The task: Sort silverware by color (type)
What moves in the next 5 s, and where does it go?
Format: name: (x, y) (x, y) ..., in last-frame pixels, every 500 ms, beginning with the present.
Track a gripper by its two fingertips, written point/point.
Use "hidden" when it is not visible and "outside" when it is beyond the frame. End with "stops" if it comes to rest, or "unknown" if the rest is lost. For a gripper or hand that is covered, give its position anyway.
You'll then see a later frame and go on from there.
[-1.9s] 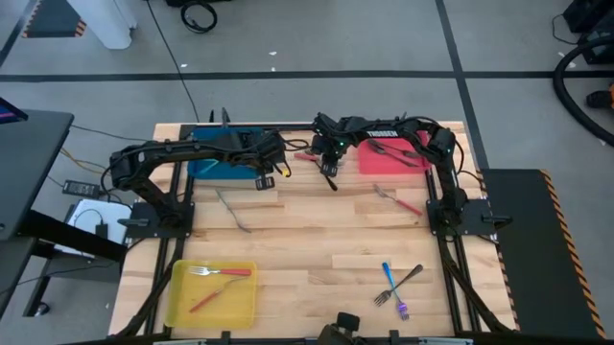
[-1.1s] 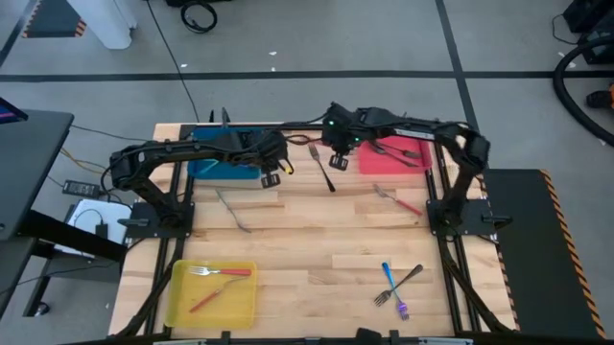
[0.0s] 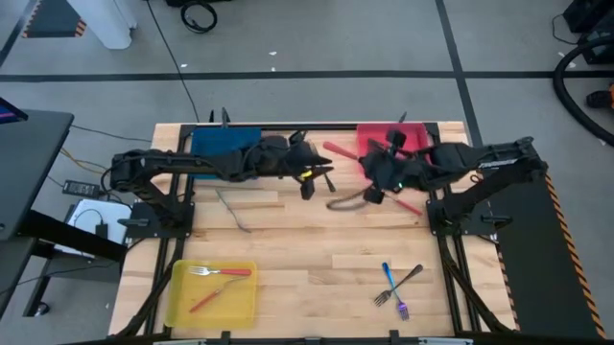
pink-handled fork: (352, 156) (352, 174) (348, 170) (345, 166) (342, 163) (338, 159) (312, 182) (268, 215) (221, 250) (205, 267) (208, 272)
robot's left gripper: (332, 163)/(333, 169) (339, 192)/(338, 199) (342, 180)/(343, 187) (341, 161)/(342, 167) (340, 155)/(341, 157) (340, 156)/(341, 158) (323, 178)/(324, 180) (277, 224)/(277, 227) (228, 252)/(228, 254) (209, 264)/(210, 266) (209, 266)/(211, 270)
robot's right gripper: (361, 161)/(362, 160) (360, 176)/(360, 175) (357, 182)/(357, 181) (354, 174)/(354, 172) (351, 169)/(351, 168) (350, 173)/(351, 169) (355, 172)/(357, 165) (359, 171)/(361, 164) (358, 172)/(361, 164) (357, 167)/(361, 160) (358, 161)/(361, 154)

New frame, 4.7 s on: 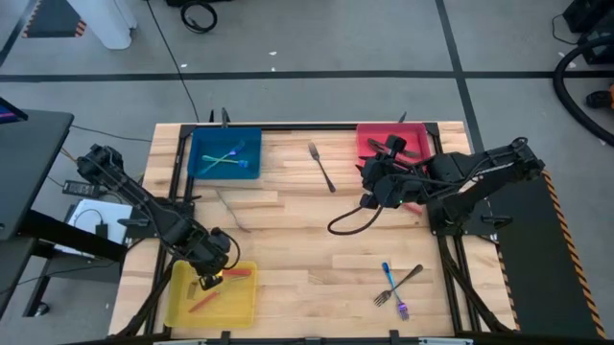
pink-handled fork: (202, 272) (211, 273) (220, 273) (225, 271) (226, 266) (225, 274) (223, 282) (220, 288) stops
yellow tray: (212, 294) (217, 287) (222, 280) (225, 274) (227, 270) (224, 280) (221, 289) (219, 295) stops
pink-handled fork: (221, 271) (225, 265) (229, 259) (231, 254) (233, 250) (233, 259) (231, 267) (229, 273) stops
pink-handled fork: (217, 292) (221, 287) (226, 283) (229, 279) (231, 275) (230, 283) (226, 291) (224, 297) stops
robot's left gripper: (210, 268)/(211, 270) (211, 267)/(213, 273) (225, 256)/(227, 262) (242, 222)/(243, 228) (240, 230)/(241, 235) (237, 246)/(238, 249) (229, 260)/(230, 263) (236, 240)/(236, 243) (240, 215)/(240, 218) (239, 216)/(239, 223) (236, 220)/(236, 227)
robot's right gripper: (357, 166)/(360, 158) (358, 158)/(361, 151) (358, 153)/(361, 146) (357, 154)/(360, 147) (357, 156)/(360, 149) (358, 158)/(361, 151) stops

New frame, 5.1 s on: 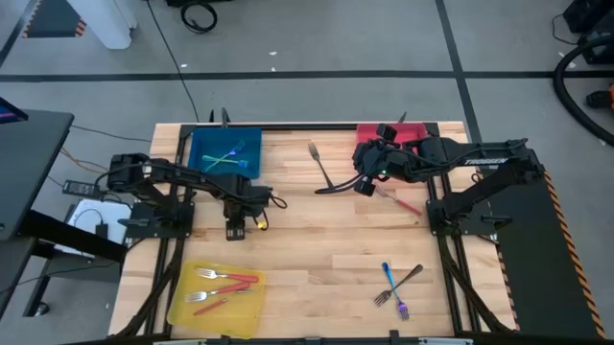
iridescent fork: (232, 212) (252, 206) (271, 199) (289, 191) (294, 172) (268, 148) (240, 145) (233, 156) (229, 164) stops
robot's left gripper: (236, 220)/(237, 226) (247, 219)/(247, 220) (259, 216)/(259, 216) (311, 191)/(311, 191) (313, 171)/(313, 171) (283, 137)/(283, 137) (251, 133)/(251, 133) (243, 146)/(244, 146) (242, 149)/(244, 152) (258, 143)/(259, 147) (277, 159)/(278, 164)
robot's right gripper: (354, 159)/(356, 152) (354, 159)/(357, 152) (354, 159)/(357, 152) (361, 163)/(364, 157) (363, 170)/(366, 164) (370, 167)/(373, 161) (377, 156)/(381, 150) (378, 147)/(382, 142) (374, 148)/(378, 142) (353, 154)/(357, 149) (366, 198)/(370, 194)

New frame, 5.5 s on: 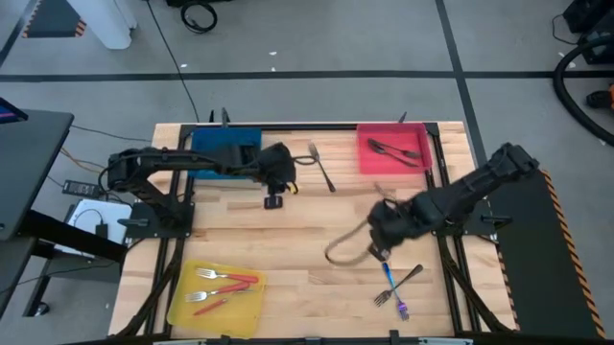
black fork: (398, 285) (398, 285) (398, 285) (398, 284) (397, 283) (396, 278) (397, 243) (397, 210) (396, 184) (395, 159) (392, 156)
robot's left gripper: (289, 182)/(289, 187) (295, 199)/(294, 205) (295, 204)/(294, 210) (299, 203)/(299, 208) (301, 202)/(301, 208) (302, 202)/(302, 208) (302, 202)/(302, 208) (301, 202)/(301, 208) (302, 202)/(301, 207) (301, 202)/(300, 207) (282, 208)/(282, 214)
robot's right gripper: (380, 239)/(383, 234) (403, 268)/(405, 262) (396, 286)/(396, 280) (401, 284)/(401, 278) (403, 288)/(403, 282) (402, 284)/(403, 283) (397, 253)/(397, 252) (402, 191)/(403, 190) (391, 157)/(391, 157) (393, 140)/(393, 139) (393, 146)/(394, 144)

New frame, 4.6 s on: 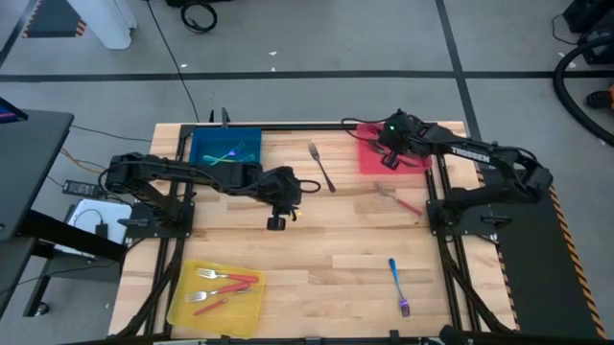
pink-handled fork: (398, 200) (398, 200) (398, 200) (398, 200) (398, 200) (398, 200) (397, 201) (391, 199) (379, 186) (372, 185) (364, 193)
robot's left gripper: (298, 203)/(297, 208) (280, 210)/(280, 215) (300, 196)/(299, 202) (317, 188)/(316, 198) (315, 189)/(313, 198) (315, 189)/(314, 198) (315, 189)/(314, 198) (318, 188)/(318, 197) (332, 181)/(334, 190) (351, 174)/(353, 184) (353, 180)/(353, 191)
robot's right gripper: (392, 142)/(392, 142) (393, 146)/(394, 144) (394, 144)/(396, 141) (386, 164)/(389, 161) (394, 192)/(397, 189) (390, 198)/(393, 194) (391, 200)/(392, 198) (382, 197)/(382, 197) (361, 182)/(361, 182) (368, 182)/(368, 182) (355, 195)/(355, 195)

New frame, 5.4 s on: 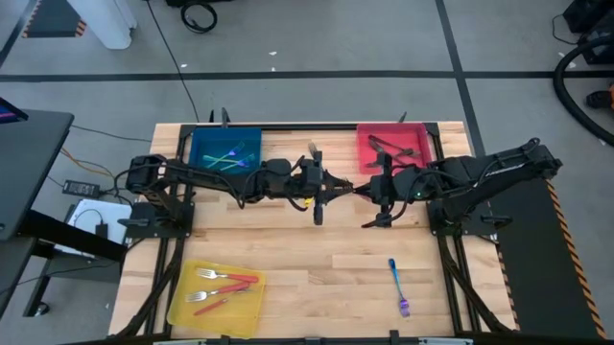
pink-handled fork: (361, 194) (351, 187) (308, 200) (246, 217) (219, 267) (215, 274) (216, 277) (215, 286) stops
robot's left gripper: (352, 184)/(353, 188) (352, 187)/(352, 187) (319, 201)/(319, 201) (274, 229)/(274, 229) (239, 262)/(239, 262) (227, 278)/(227, 278) (229, 280)/(229, 282) (233, 271)/(233, 278) (251, 236)/(250, 242) (273, 201)/(272, 207) (283, 176)/(283, 182)
robot's right gripper: (354, 192)/(354, 192) (354, 195)/(354, 189) (354, 196)/(355, 187) (354, 184)/(356, 176) (352, 171)/(355, 163) (353, 161)/(357, 154) (353, 161)/(357, 154) (349, 154)/(353, 147) (339, 162)/(342, 155) (326, 172)/(328, 165) (316, 152)/(319, 147)

